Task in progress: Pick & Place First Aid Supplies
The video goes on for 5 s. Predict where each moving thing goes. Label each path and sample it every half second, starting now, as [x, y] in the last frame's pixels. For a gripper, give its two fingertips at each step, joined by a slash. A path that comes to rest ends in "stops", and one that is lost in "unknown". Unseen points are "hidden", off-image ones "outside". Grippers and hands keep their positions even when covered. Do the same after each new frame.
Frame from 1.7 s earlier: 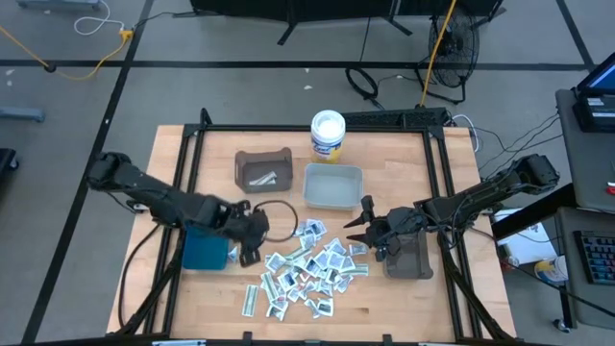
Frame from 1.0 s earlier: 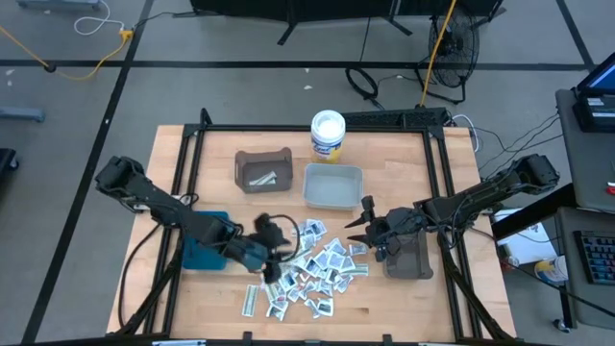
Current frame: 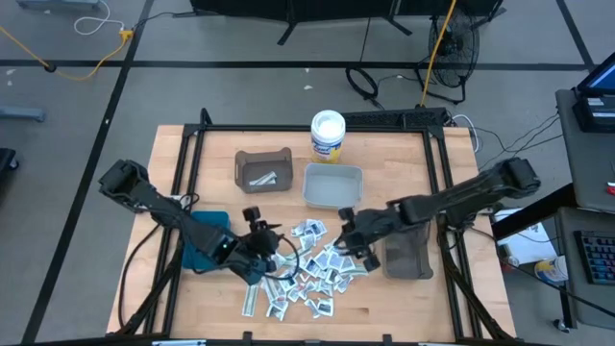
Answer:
robot's left gripper: [282, 223]/[285, 232] [266, 216]/[271, 224] [262, 208]/[267, 216] [266, 208]/[271, 216] stops
robot's right gripper: [339, 256]/[335, 247] [329, 277]/[324, 269] [325, 269]/[321, 261] [334, 256]/[332, 248] [338, 261]/[337, 252] [338, 261]/[337, 253] [341, 261]/[340, 253] [338, 261]/[337, 257] [338, 259]/[338, 259] [337, 258]/[337, 258] [335, 255]/[335, 255]

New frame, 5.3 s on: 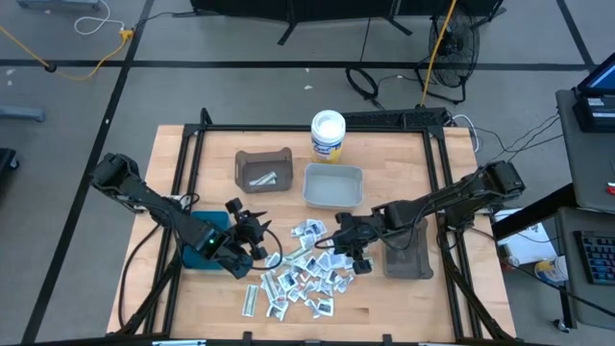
white square wipe packet: [346, 260] [346, 260] [364, 249] [381, 238] [395, 232] [401, 234] [401, 233] [400, 233] [399, 233] hidden [399, 233]
white square wipe packet: [337, 260] [337, 259] [342, 259] [348, 259] stops
robot's right gripper: [335, 254]/[334, 254] [334, 253]/[334, 253] [342, 248]/[342, 248] [381, 225]/[381, 225] [400, 227]/[400, 227] [405, 230]/[405, 230] [405, 229]/[405, 229] [403, 227]/[403, 226] [403, 231]/[404, 223] [378, 244]/[376, 235] [356, 258]/[353, 251]

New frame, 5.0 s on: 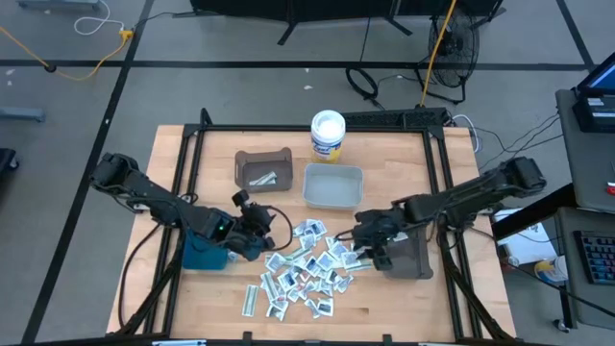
robot's right gripper: [356, 258]/[353, 251] [353, 256]/[352, 249] [353, 257]/[351, 249] [352, 259]/[351, 253] [353, 259]/[352, 254] [354, 258]/[353, 254] [353, 256]/[353, 256] [349, 257]/[349, 257] [334, 241]/[334, 241] [334, 249]/[333, 246] [340, 251]/[339, 243]

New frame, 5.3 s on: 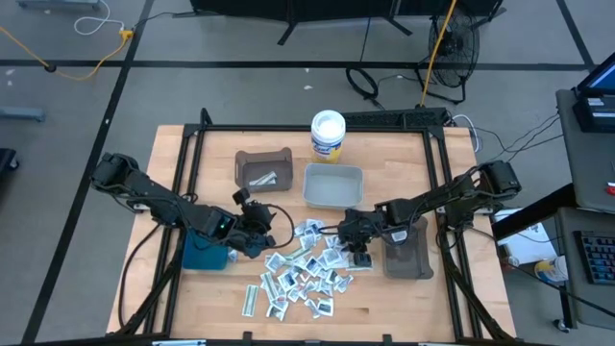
robot's left gripper: [272, 204]/[277, 212] [273, 204]/[277, 212] [273, 204]/[277, 211] [273, 204]/[277, 211] [273, 204]/[277, 211] [274, 204]/[278, 212] [274, 203]/[278, 211] [274, 203]/[278, 211] [275, 204]/[280, 211] [282, 207]/[286, 215] [289, 224]/[292, 231]
robot's right gripper: [341, 250]/[340, 244] [342, 249]/[342, 245] [343, 247]/[343, 245] [343, 244]/[343, 244] [341, 228]/[341, 228] [344, 187]/[344, 187] [342, 192]/[342, 192] [342, 193]/[343, 191] [342, 199]/[341, 193] [360, 220]/[359, 213] [369, 234]/[368, 227]

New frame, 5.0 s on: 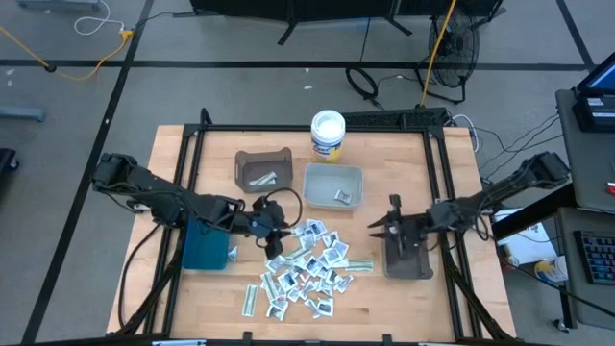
robot's left gripper: [289, 224]/[292, 231] [306, 226]/[308, 235] [307, 222]/[309, 231] [300, 221]/[302, 229] [302, 215]/[306, 226] [302, 215]/[307, 228] [302, 220]/[306, 231] [303, 220]/[306, 226] [302, 221]/[304, 226] [304, 225]/[304, 226] [325, 243]/[325, 243]

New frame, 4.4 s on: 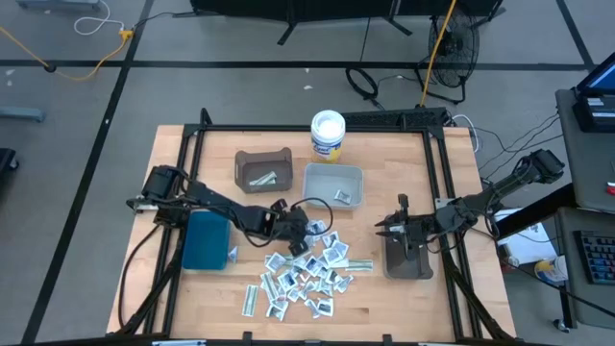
white square wipe packet: [340, 261] [340, 261] [340, 261] [340, 261] [340, 261] [340, 261] [340, 261] [340, 261] [345, 254] [357, 239] [390, 233]
robot's left gripper: [303, 225]/[303, 225] [318, 233]/[318, 233] [333, 249]/[332, 256] [316, 228]/[317, 246] [289, 222]/[291, 234] [271, 212]/[274, 225] stops
robot's right gripper: [376, 233]/[375, 226] [376, 233]/[375, 226] [376, 233]/[375, 226] [374, 247]/[371, 240] [342, 261]/[338, 254] [331, 256]/[327, 247] [333, 259]/[330, 251] [332, 258]/[331, 255] [331, 255]/[331, 255] [355, 240]/[355, 240] [395, 233]/[395, 233]

